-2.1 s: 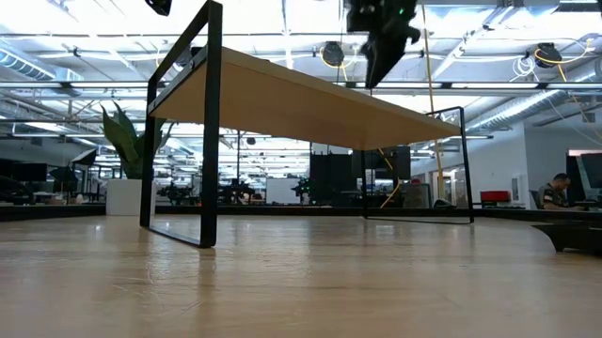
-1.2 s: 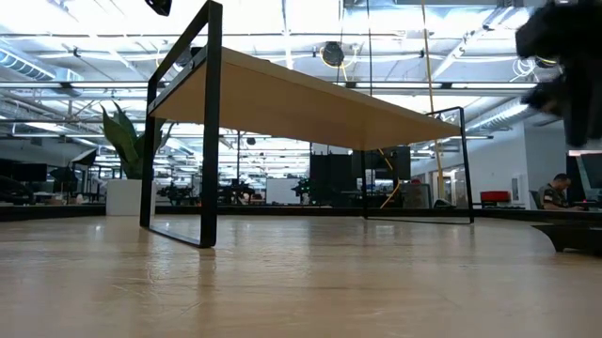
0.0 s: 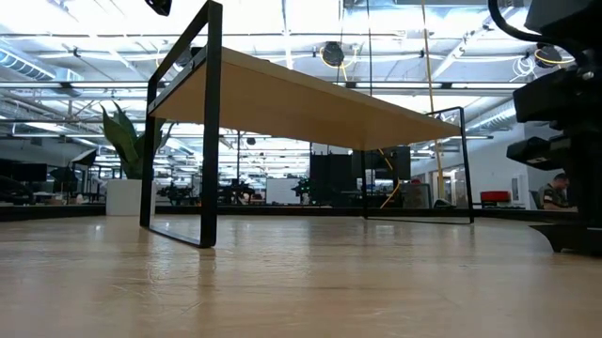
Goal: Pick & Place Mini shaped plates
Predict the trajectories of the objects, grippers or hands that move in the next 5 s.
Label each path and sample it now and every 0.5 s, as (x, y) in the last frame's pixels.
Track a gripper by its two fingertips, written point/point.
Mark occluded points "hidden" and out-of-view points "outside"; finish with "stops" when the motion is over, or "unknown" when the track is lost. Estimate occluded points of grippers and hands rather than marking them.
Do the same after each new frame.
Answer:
black rectangular mini plate: (577, 232) (572, 194) (473, 30) (393, 59) (358, 88) (360, 92) stops
black rectangular mini plate: (579, 238) (574, 239) (567, 240) (567, 240) (567, 240) (567, 240) (567, 240) (567, 240) (567, 240) (566, 240) (528, 138)
robot's right gripper: (569, 242)/(568, 242) (552, 200)/(552, 200) (468, 46)/(467, 46) (375, 61)/(375, 61) (353, 88)/(353, 88) (352, 86)/(349, 92) (448, 5)/(430, 21) (545, 188)/(522, 188) (553, 260)/(536, 258) (548, 261)/(545, 260) (565, 200)/(565, 200)

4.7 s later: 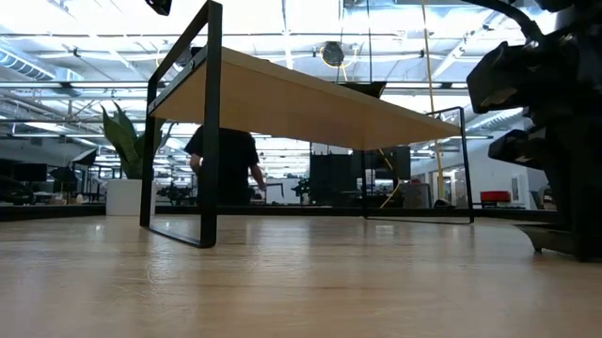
black rectangular mini plate: (566, 240) (502, 69) (412, 2) (363, 53) (351, 56) (345, 66) (352, 81) (360, 88) (361, 91) (384, 142) (423, 232)
robot's right gripper: (549, 261)/(548, 261) (527, 94)/(527, 94) (398, 6)/(398, 6) (367, 57)/(367, 57) (362, 77)/(362, 77) (348, 72)/(348, 72) (349, 78)/(349, 78) (351, 92)/(350, 92) (346, 82)/(342, 85) (348, 105)/(343, 107) (345, 100)/(341, 101)

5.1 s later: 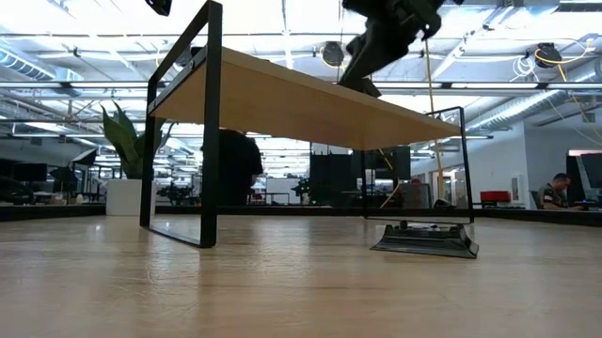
black rectangular mini plate: (426, 239) (426, 239) (426, 239) (428, 240) (435, 240) (441, 207) (436, 62) hidden hidden (378, 24) (339, 40)
robot's right gripper: (344, 90)/(341, 91) (402, 3)/(381, 14) (438, 189)/(390, 178) (443, 259)/(378, 231) (453, 277)/(385, 252) (459, 266)/(397, 242) (453, 122)/(391, 123) outside outside (384, 19)/(377, 37) (338, 47)/(341, 58)

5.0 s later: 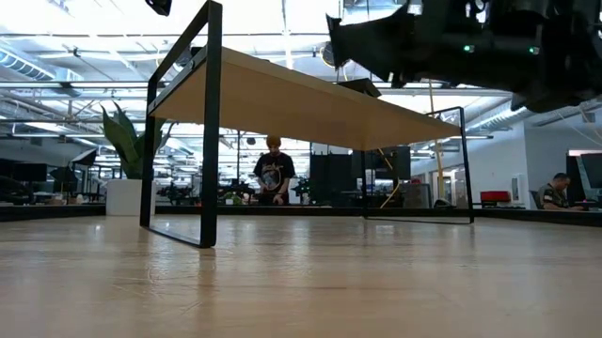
black rectangular mini plate: (357, 90) (357, 92) hidden hidden hidden hidden hidden hidden (376, 109) stops
black rectangular mini plate: (339, 40) (335, 64) (334, 84) (336, 87) (337, 88) hidden hidden hidden hidden hidden hidden
robot's right gripper: (338, 47)/(341, 58) (332, 69)/(338, 77) (333, 73)/(340, 72) (344, 48)/(348, 53) (311, 61)/(313, 56) (281, 100)/(286, 79) (288, 110)/(293, 88) (292, 111)/(294, 99) (293, 106)/(294, 105) (290, 57)/(291, 55) (296, 90)/(296, 90)

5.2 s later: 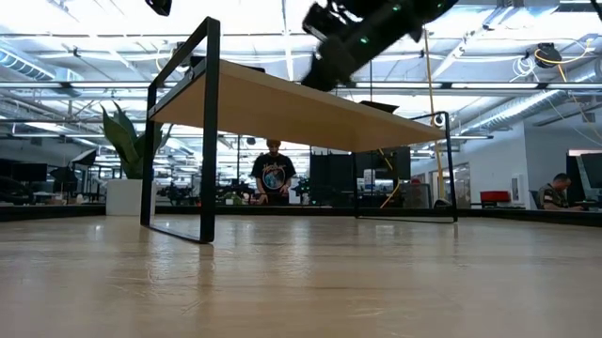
black rectangular mini plate: hidden hidden (343, 117) (424, 214) (446, 236) (447, 236) (439, 210) (413, 147) (387, 83) (372, 59) (372, 93)
robot's right gripper: (290, 101)/(290, 101) (294, 113)/(294, 113) (319, 98)/(319, 98) (394, 81)/(394, 81) (503, 150)/(456, 151) (500, 249)/(457, 237) (484, 259)/(473, 255) (469, 202)/(469, 201) outside (377, 68)/(377, 68) (374, 94)/(374, 94)

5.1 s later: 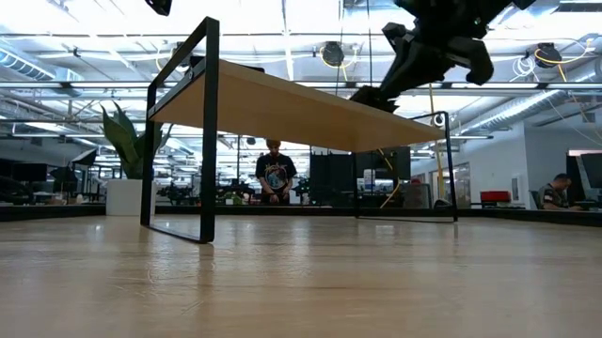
robot's right gripper: (376, 98)/(376, 98) (375, 103)/(375, 103) (370, 116)/(368, 114) (363, 97)/(358, 92) (467, 98)/(458, 98) outside/(595, 211) outside outside outside outside outside

